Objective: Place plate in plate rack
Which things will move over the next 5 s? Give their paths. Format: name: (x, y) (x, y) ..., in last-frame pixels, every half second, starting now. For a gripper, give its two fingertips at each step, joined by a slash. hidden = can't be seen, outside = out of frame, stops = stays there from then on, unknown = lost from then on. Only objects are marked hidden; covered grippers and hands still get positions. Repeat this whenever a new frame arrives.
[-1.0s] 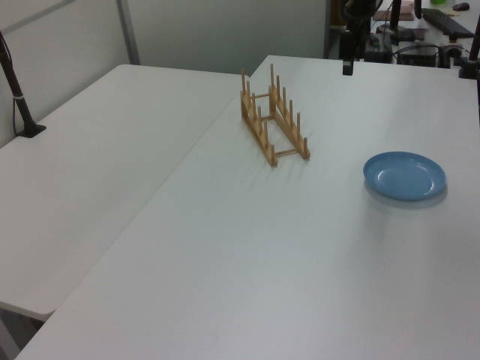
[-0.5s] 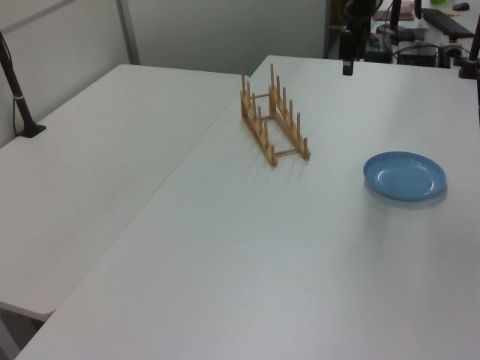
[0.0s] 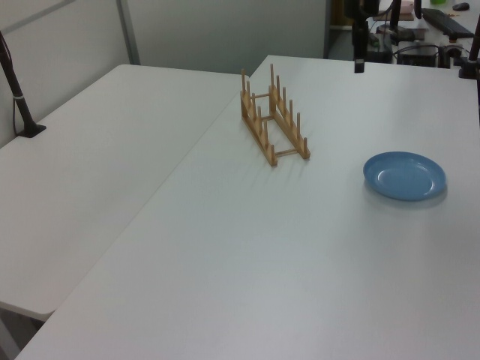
blue plate: (404, 175) (404, 175) (404, 175) (404, 175) (404, 175) (407, 174) (398, 165) (364, 130) (312, 86) (289, 42) (285, 32)
gripper: (358, 57)/(359, 72) (365, 87)/(382, 99) (372, 124)/(388, 134) (376, 145)/(387, 150) (381, 154)/(388, 157) (384, 155)/(385, 156) (378, 147)/(379, 147) (350, 103)/(351, 104) (317, 59)/(317, 60) (308, 16)/(308, 17) (313, 9)/(312, 10)

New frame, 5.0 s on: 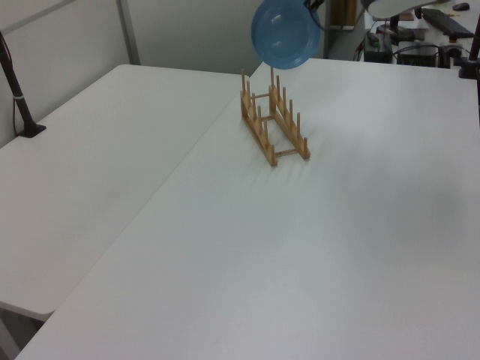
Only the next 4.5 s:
blue plate: (286, 31) (273, 50) (267, 47) (265, 61) (265, 69) (265, 80) stops
gripper: (313, 9)/(312, 9) (300, 29)/(299, 30) (293, 26)/(292, 27) (289, 39)/(288, 40) (288, 38)/(285, 42) (291, 30)/(280, 41) (289, 33)/(274, 42) (313, 71)/(296, 87) (356, 46)/(347, 57) (366, 45)/(357, 55)

